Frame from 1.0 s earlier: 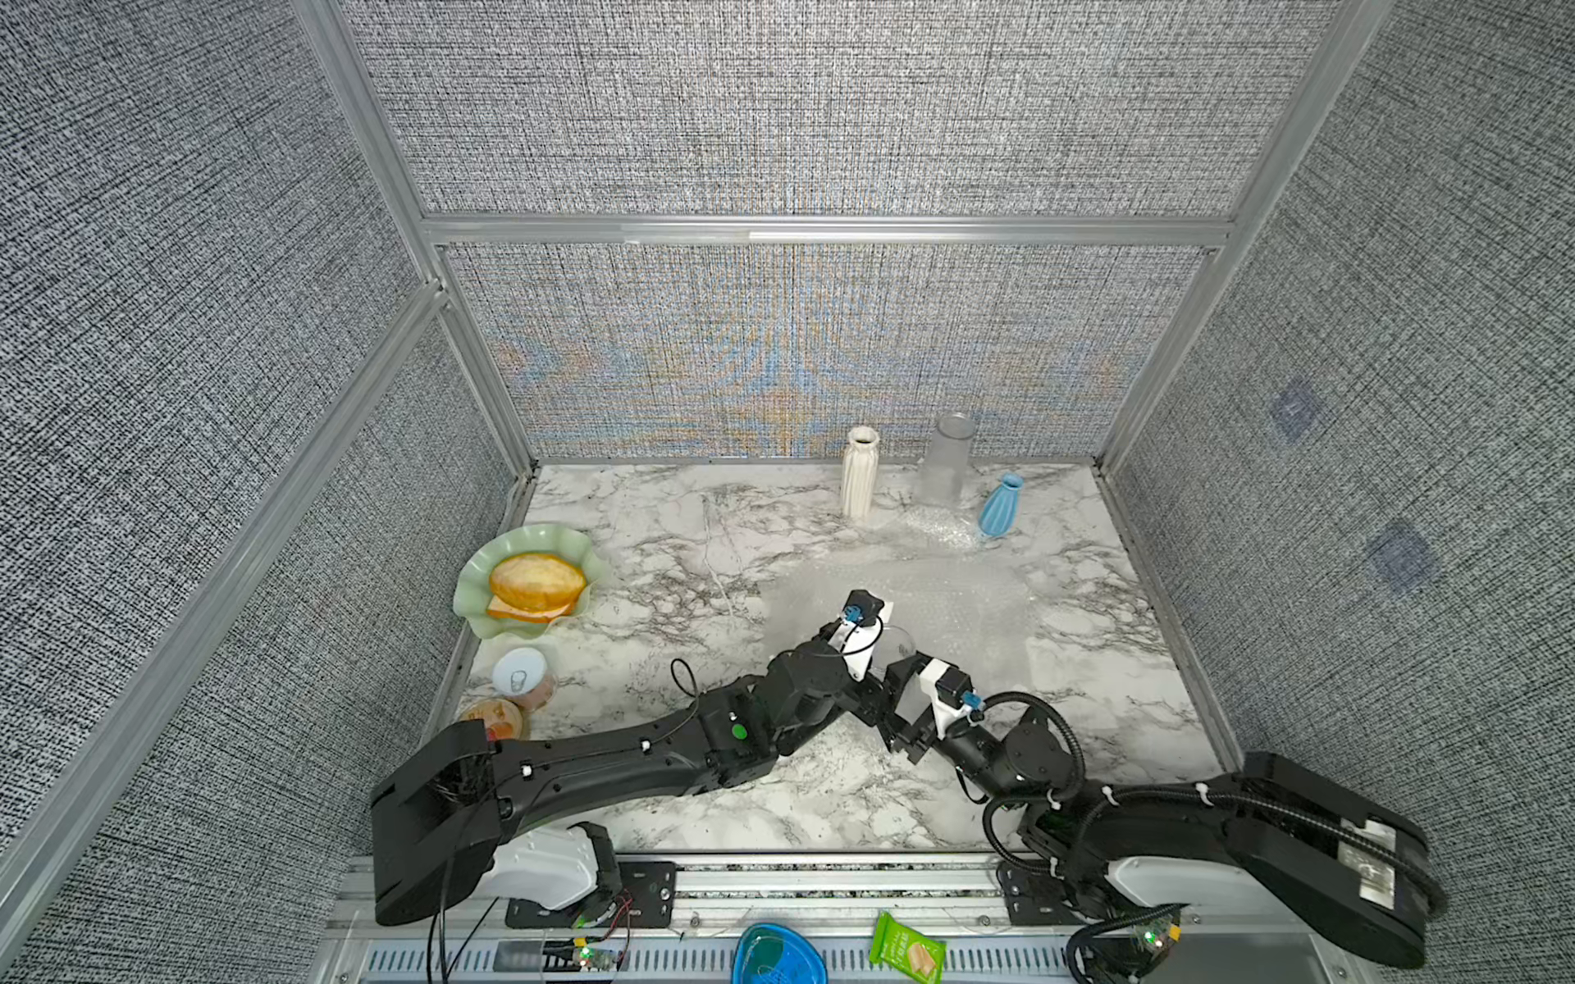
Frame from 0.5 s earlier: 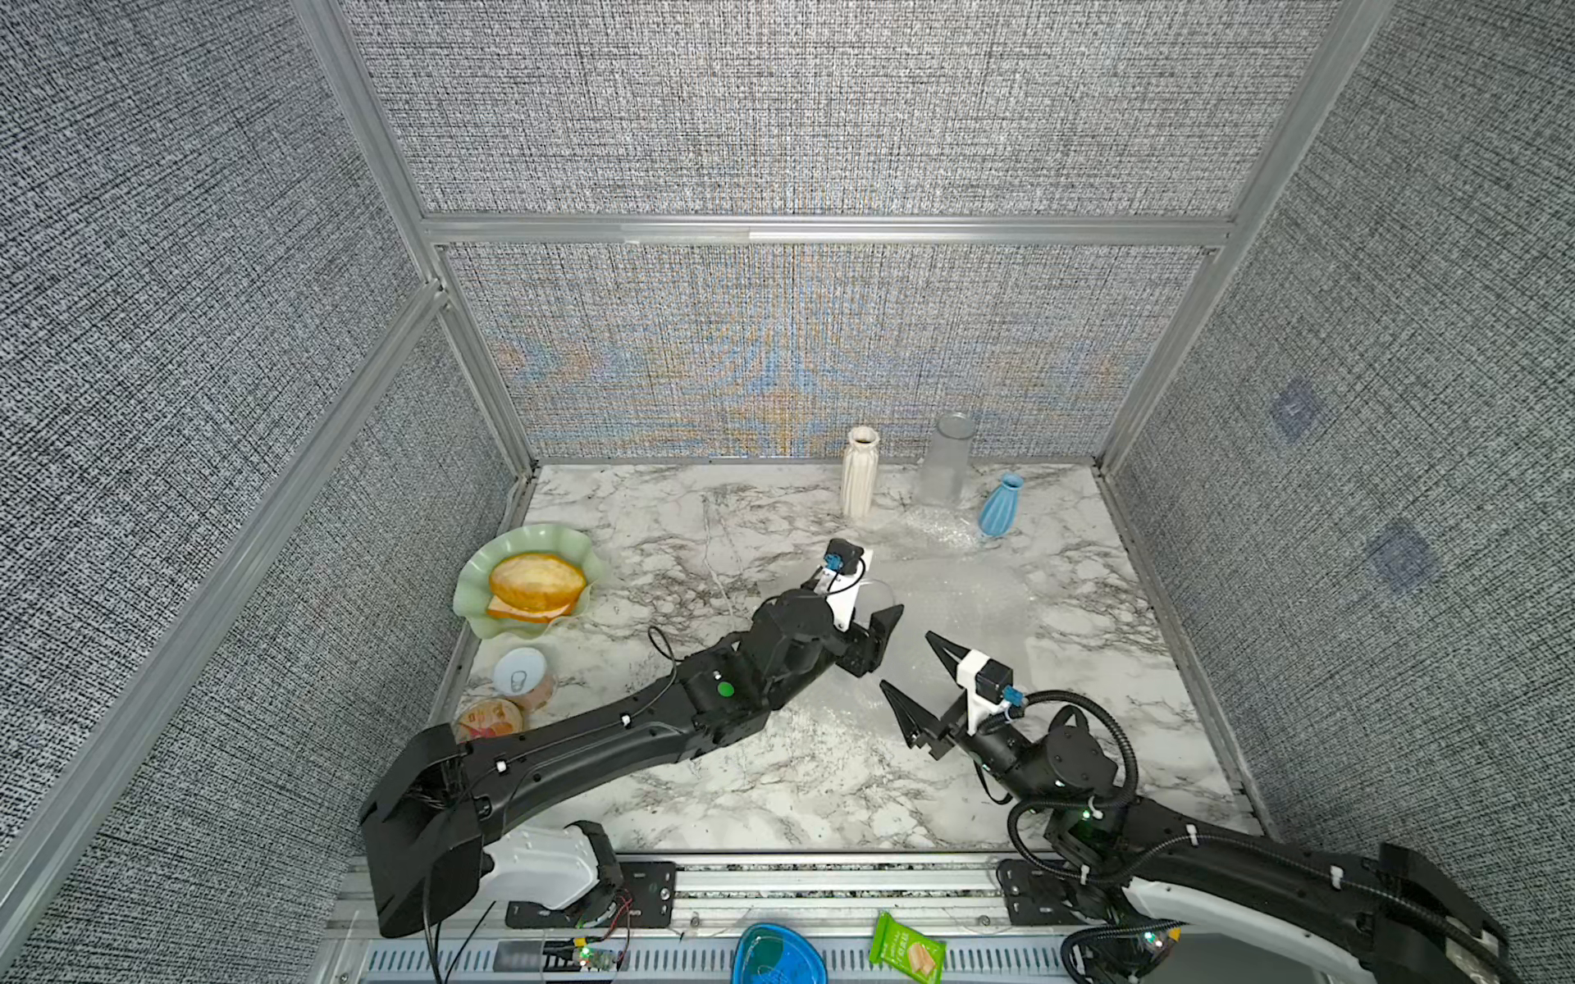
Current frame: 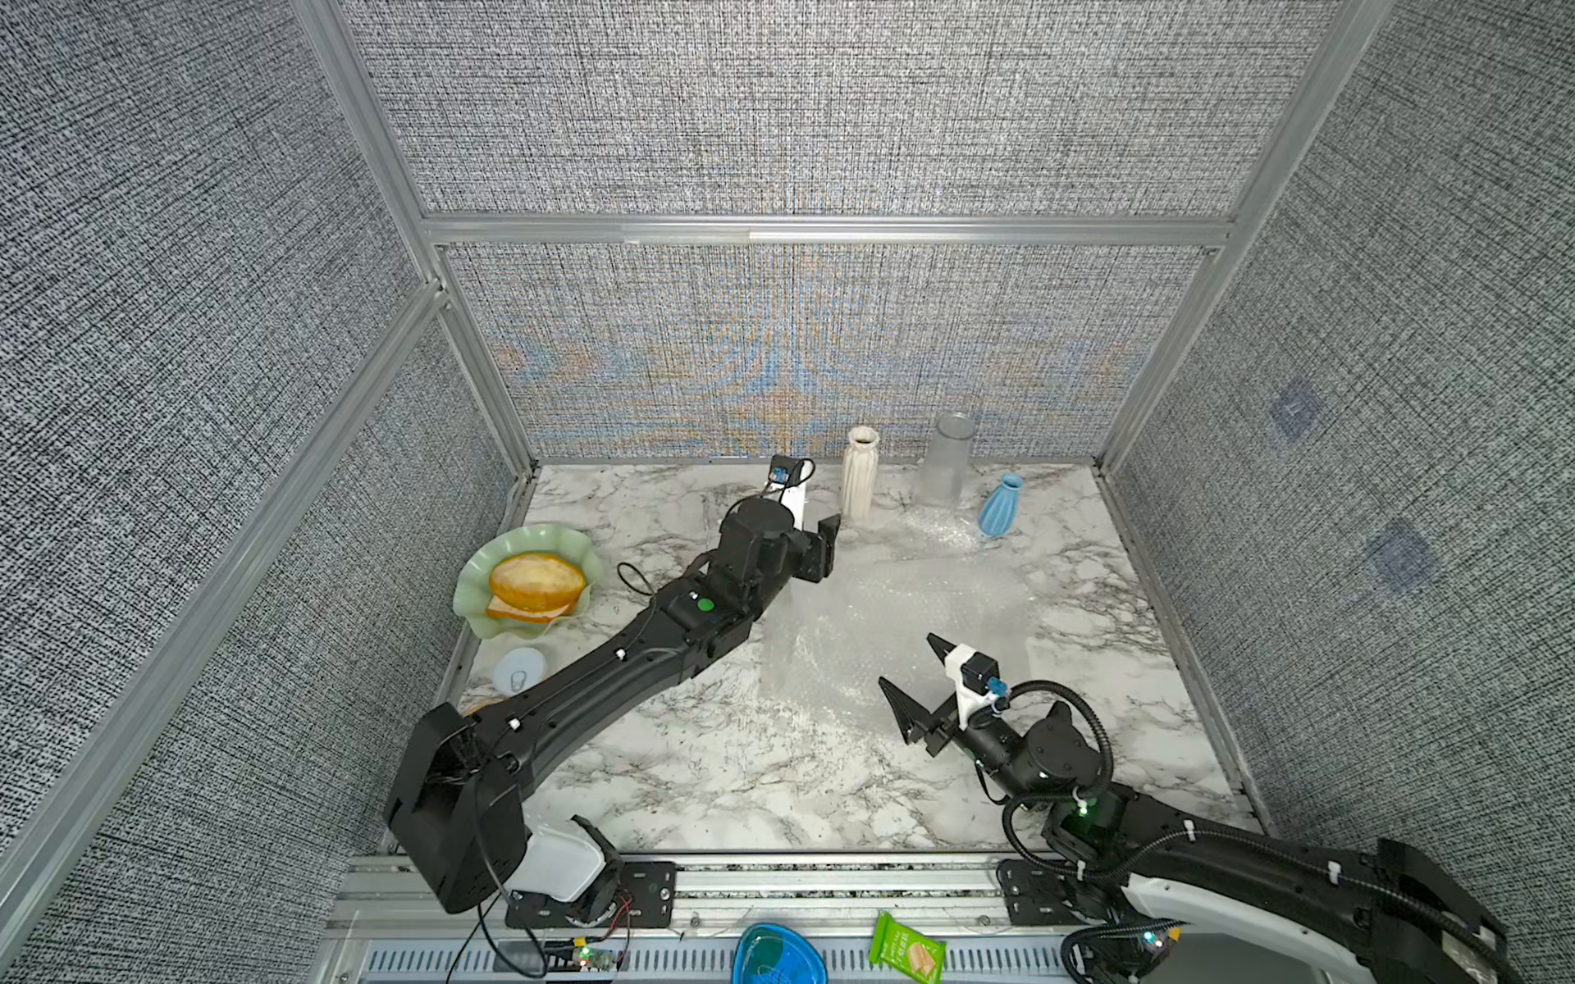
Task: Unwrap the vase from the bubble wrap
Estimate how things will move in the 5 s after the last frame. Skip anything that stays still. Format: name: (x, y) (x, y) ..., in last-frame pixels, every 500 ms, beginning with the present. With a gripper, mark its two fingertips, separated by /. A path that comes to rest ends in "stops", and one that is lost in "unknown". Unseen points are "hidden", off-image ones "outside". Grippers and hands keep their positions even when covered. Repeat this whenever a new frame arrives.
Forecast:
frosted translucent vase: (792, 573) (748, 526) (741, 519) (734, 512) stops
left gripper: (770, 509)/(839, 517) (721, 472)/(778, 477) (709, 466)/(771, 471) (696, 460)/(763, 465) (663, 488)/(735, 489) (616, 538)/(693, 533) (573, 581)/(653, 572) (546, 598)/(620, 588) stops
right gripper: (879, 676)/(928, 632) (881, 645)/(935, 610) (887, 631)/(943, 601) (893, 618)/(952, 592) (929, 607)/(994, 588) (984, 598)/(1058, 588) (1029, 592)/(1110, 588) stops

